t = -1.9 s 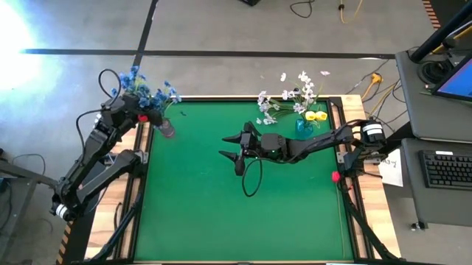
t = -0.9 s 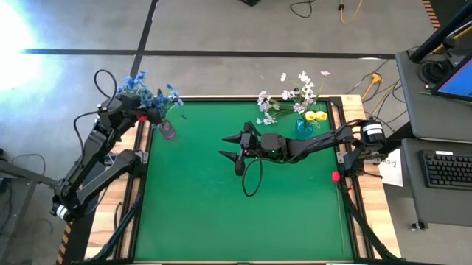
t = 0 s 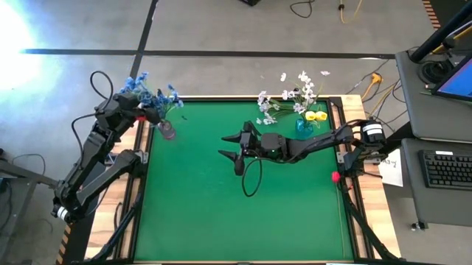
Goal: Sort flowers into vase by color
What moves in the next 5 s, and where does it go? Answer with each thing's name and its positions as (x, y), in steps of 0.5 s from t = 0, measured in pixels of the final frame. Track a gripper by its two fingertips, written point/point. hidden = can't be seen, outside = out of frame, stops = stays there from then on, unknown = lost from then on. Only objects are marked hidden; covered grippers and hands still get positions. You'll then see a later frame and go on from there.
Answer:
robot's left gripper: (147, 93)/(155, 97) (147, 93)/(151, 95) (150, 96)/(150, 96) (150, 98)/(150, 98) (151, 99)/(151, 99) (146, 98)/(153, 100) (143, 98)/(155, 101) (143, 98)/(156, 101) (146, 100)/(158, 103) (147, 100)/(159, 104) (151, 104)/(162, 107)
robot's right gripper: (219, 150)/(221, 139) (218, 150)/(221, 139) (218, 149)/(221, 138) (219, 149)/(222, 138) (219, 149)/(222, 138) (218, 141)/(223, 130) (218, 111)/(225, 101) (217, 123)/(223, 112) (218, 128)/(224, 117) (223, 152)/(227, 141) (229, 157)/(232, 145)

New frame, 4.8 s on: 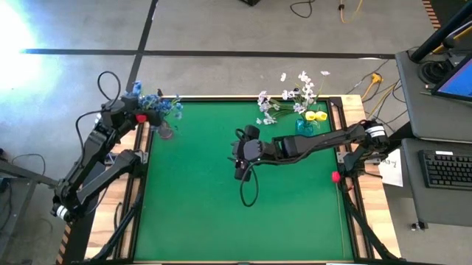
robot's left gripper: (148, 101)/(160, 104) (150, 105)/(162, 108) (149, 107)/(163, 110) (144, 110)/(158, 112) stops
robot's right gripper: (229, 157)/(232, 145) (227, 155)/(229, 143) (226, 155)/(228, 143) (226, 154)/(228, 143) (226, 154)/(228, 142) (226, 154)/(228, 142) (226, 154)/(228, 142) (226, 154)/(229, 143) (226, 154)/(228, 142) (225, 152)/(228, 140) (217, 150)/(221, 136)

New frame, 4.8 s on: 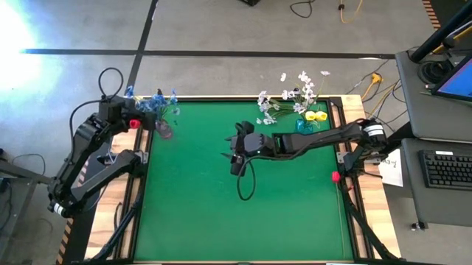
red tulip: (145, 125) (145, 126) (148, 126) (150, 126) (154, 124) (161, 121) (164, 120) stops
pink glass vase: (163, 129) (164, 129) (168, 127) (172, 126) (175, 124) (176, 123) (181, 119) (182, 119) (184, 119) (187, 120) (188, 119)
blue flowers: (153, 104) (154, 104) (156, 103) (159, 102) (163, 102) (169, 99) (171, 96) (172, 98) (173, 100) stops
yellow tulips: (316, 116) (316, 116) (316, 116) (316, 116) (315, 115) (310, 111) (310, 108) (310, 110) stops
robot's left gripper: (141, 111)/(157, 115) (142, 113)/(158, 115) (146, 111)/(162, 114) (150, 114)/(164, 116) (157, 113)/(170, 115) (166, 108)/(178, 111) (167, 108)/(179, 111) (165, 109)/(178, 113) (165, 111)/(178, 116) stops
robot's right gripper: (222, 153)/(225, 140) (210, 147)/(215, 132) (204, 125)/(211, 110) (206, 132)/(211, 117) (199, 132)/(204, 117) (188, 124)/(194, 111) (187, 124)/(193, 112) (193, 138)/(198, 125) (196, 141)/(200, 128) (200, 143)/(204, 129) (201, 144)/(204, 130)

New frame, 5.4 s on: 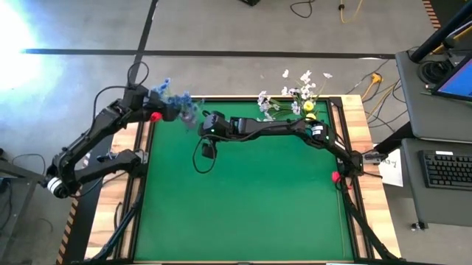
red tulip: (167, 116) (168, 110) (160, 117) (153, 125) (153, 145) (160, 175) (161, 187) stops
robot's left gripper: (166, 111)/(180, 111) (164, 104)/(179, 106) (163, 97)/(178, 100) (148, 90)/(163, 97) (148, 95)/(161, 104) (150, 105)/(159, 115) (161, 110)/(165, 122) (171, 123)/(172, 133) (158, 146)/(164, 150) (159, 152)/(171, 155) (160, 153)/(174, 157)
robot's right gripper: (200, 143)/(203, 129) (199, 143)/(203, 129) (199, 143)/(203, 129) (203, 144)/(206, 129) (205, 149)/(207, 134) (214, 155)/(214, 139) (217, 161)/(217, 145) (219, 162)/(218, 146) (220, 162)/(218, 146) (222, 163)/(220, 147) (233, 162)/(230, 146)

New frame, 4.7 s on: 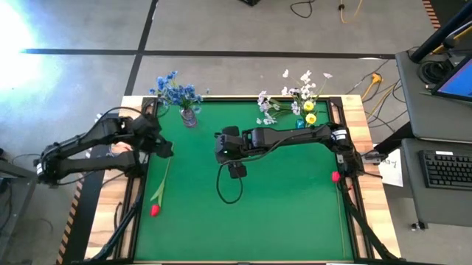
red tulip: (161, 187) (161, 187) (161, 187) (161, 187) (161, 187) (165, 189) (169, 190) (169, 190) (170, 191) (192, 199) (207, 203)
robot's left gripper: (159, 152)/(172, 155) (160, 157)/(175, 162) (163, 160)/(178, 168) (157, 164)/(172, 172) (159, 168)/(170, 174) (174, 176)/(179, 179) (176, 176)/(176, 176) (172, 179)/(176, 183) (176, 186)/(178, 189) (196, 199)/(196, 199) (213, 199)/(214, 202)
robot's right gripper: (227, 163)/(224, 147) (236, 160)/(233, 144) (244, 163)/(242, 147) (250, 165)/(248, 149) (256, 169)/(253, 152) (266, 180)/(264, 162) (269, 187)/(267, 168) (268, 187)/(266, 169) (266, 187)/(264, 168) (259, 189)/(256, 171) (258, 192)/(256, 174)

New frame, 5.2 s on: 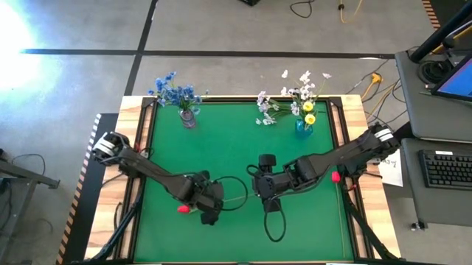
red tulip: (210, 203) (210, 204) (210, 204) (210, 204) (210, 204) (210, 203) (221, 197) (238, 192) (238, 186) (235, 182) (235, 180)
robot's left gripper: (214, 193)/(215, 200) (204, 186)/(206, 195) (194, 166)/(197, 175) (183, 144)/(186, 154) (185, 145)/(188, 155) (187, 148)/(191, 158) (189, 154)/(192, 164) (200, 177)/(199, 187) (207, 181)/(206, 191) (218, 176)/(218, 186) (232, 175)/(233, 185)
robot's right gripper: (257, 194)/(255, 176) (237, 199)/(236, 182) (218, 209)/(218, 193) (212, 208)/(212, 199) (215, 207)/(214, 200) (215, 205)/(214, 201) (226, 197)/(226, 197) (246, 192)/(246, 192) (243, 186)/(243, 186) (237, 181)/(237, 181) (236, 183)/(236, 182)

